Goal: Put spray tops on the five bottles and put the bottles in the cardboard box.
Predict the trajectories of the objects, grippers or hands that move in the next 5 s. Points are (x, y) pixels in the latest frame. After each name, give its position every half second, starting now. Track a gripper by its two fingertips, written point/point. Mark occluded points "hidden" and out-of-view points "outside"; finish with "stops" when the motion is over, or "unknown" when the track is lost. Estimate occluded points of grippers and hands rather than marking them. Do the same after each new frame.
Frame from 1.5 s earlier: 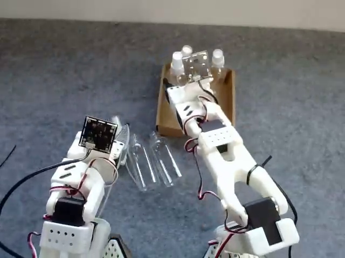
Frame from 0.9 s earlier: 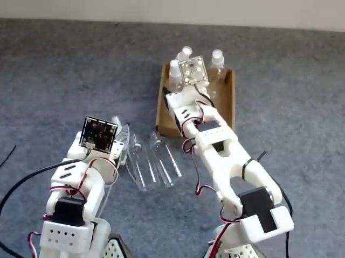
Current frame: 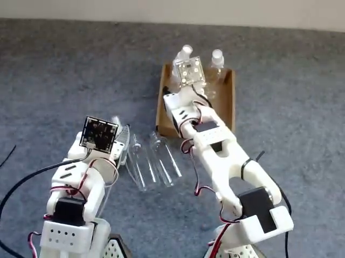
clear plastic bottle: (165, 160) (165, 160) (165, 160) (165, 160) (165, 160) (163, 162) (164, 166) (205, 165) (283, 153) hidden hidden
clear plastic bottle: (142, 163) (142, 163) (142, 163) (142, 163) (142, 163) (139, 164) (131, 168) (123, 174) stops
right gripper: (165, 87)/(194, 83) (168, 89)/(197, 84) (171, 90)/(201, 85) (174, 91)/(204, 86) (153, 156)/(177, 143) (150, 167)/(173, 155) (154, 169)/(173, 159) (194, 165)/(214, 159) (273, 149)/(293, 151) (290, 143)/(309, 146) (291, 140)/(310, 143)

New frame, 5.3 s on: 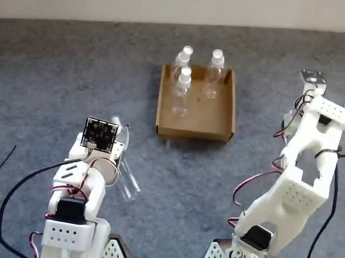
clear plastic bottle: hidden (309, 141) (310, 140) (319, 114) hidden hidden (236, 146) (236, 146) (233, 144) (222, 131) (208, 121)
white spray top with tube: (123, 148) (123, 148) (123, 148) (123, 148) (123, 148) (126, 147) (127, 146) (126, 147) (122, 142) (113, 109) (103, 81)
left gripper: (107, 122)/(128, 125) (107, 123)/(128, 126) (107, 123)/(128, 126) (105, 126)/(127, 130) (81, 125)/(106, 126) (95, 127)/(118, 127) (103, 128)/(125, 128) (105, 130)/(122, 130) (112, 123)/(122, 123) (105, 81)/(117, 82) (92, 44)/(109, 45)
right gripper: (291, 137)/(310, 139) (296, 135)/(315, 136) (296, 135)/(316, 134) (301, 112)/(323, 112) (248, 138)/(271, 131) (233, 142)/(255, 133) (224, 144)/(246, 134) (223, 144)/(246, 134) (220, 141)/(243, 132) (207, 127)/(231, 118) (192, 116)/(217, 107)

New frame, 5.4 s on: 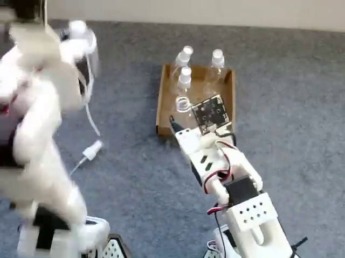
clear plastic bottle: (188, 121) (183, 134) (181, 141) (181, 141) (181, 141) (181, 141) (182, 142) (185, 141) (187, 140) (187, 140) (192, 137)
white spray top with tube: (86, 70) (147, 66) (180, 66) (176, 72) (179, 77) (178, 71) (187, 89) (184, 108) (182, 123) (183, 123) (190, 120)
left gripper: (65, 31)/(91, 32) (135, 31)/(160, 35) (174, 33)/(198, 40) (171, 40)/(194, 48) (177, 48)/(198, 55) (174, 38)/(196, 46) (183, 66)/(204, 74) (178, 82)/(201, 89) (175, 95)/(198, 102) (175, 95)/(197, 101) (163, 92)/(186, 99)
right gripper: (171, 116)/(196, 107) (166, 130)/(190, 118) (163, 138)/(187, 124) (163, 138)/(187, 124) (163, 138)/(187, 124) (163, 138)/(187, 124) (163, 138)/(187, 124) (167, 137)/(191, 123) (170, 137)/(194, 123) (170, 137)/(194, 123) (176, 132)/(202, 120)

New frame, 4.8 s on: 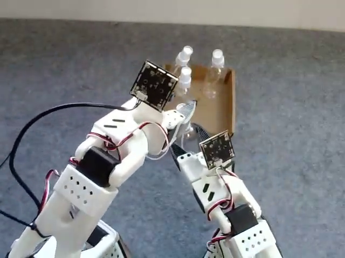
clear plastic bottle: (187, 140) (196, 123) (186, 110) (184, 111) (223, 97) (223, 94) (219, 96) (217, 98) hidden hidden hidden
white spray top with tube: (183, 123) (194, 106) (184, 88) (184, 86) (226, 74) (227, 76) (223, 80) (220, 84) hidden hidden hidden
left gripper: (176, 96)/(196, 101) (146, 103)/(173, 112) (134, 126)/(165, 136) (138, 129)/(170, 140) (132, 125)/(163, 136) (119, 121)/(152, 130) (116, 120)/(149, 129) stops
right gripper: (170, 138)/(194, 124) (179, 117)/(206, 108) (169, 103)/(197, 96) (171, 105)/(196, 99) (210, 90)/(235, 87) (212, 86)/(235, 84) (208, 87)/(231, 85) (204, 89)/(228, 87) (203, 92)/(228, 90) (203, 95)/(229, 92) (204, 90)/(233, 87)

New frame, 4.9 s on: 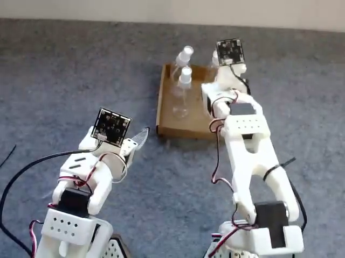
clear plastic bottle: hidden hidden (72, 198) (71, 199) hidden hidden hidden hidden (247, 140) (246, 147) (246, 147)
left gripper: (116, 120)/(149, 128) (114, 120)/(147, 127) outside (43, 181)/(74, 185) (66, 191)/(97, 194) (102, 160)/(124, 167) (178, 140)/(195, 151) (230, 131)/(246, 144) (239, 128)/(259, 143) (213, 106)/(240, 122) (144, 88)/(173, 99)
right gripper: (203, 91)/(231, 89) (185, 106)/(213, 99) (145, 147)/(171, 132) (168, 151)/(194, 140) (219, 145)/(246, 142) (266, 148)/(293, 151) (293, 149)/(319, 156) (303, 151)/(328, 159) (304, 151)/(329, 159) (293, 144)/(319, 151) (269, 138)/(296, 144)

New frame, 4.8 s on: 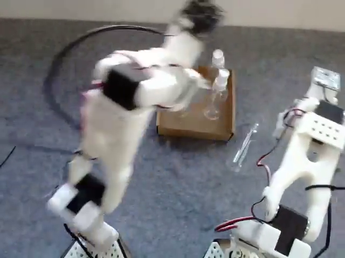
clear plastic bottle: (246, 147) (247, 147) (255, 145) (268, 143) (278, 145) (286, 146) (290, 146) (295, 145) (298, 145) hidden hidden
left gripper: (181, 74)/(209, 87) (89, 108)/(119, 117) (52, 124)/(81, 131) (67, 135)/(90, 147) (82, 144)/(101, 158) (92, 145)/(108, 156) (104, 141)/(116, 150) (115, 137)/(125, 144) (122, 134)/(130, 140) stops
right gripper: (280, 137)/(307, 143) (252, 140)/(278, 145) (248, 143)/(271, 145) (262, 146)/(283, 143) (273, 149)/(292, 142) (279, 149)/(297, 141) (280, 146)/(299, 139) (282, 144)/(301, 137) (284, 141)/(303, 135) stops

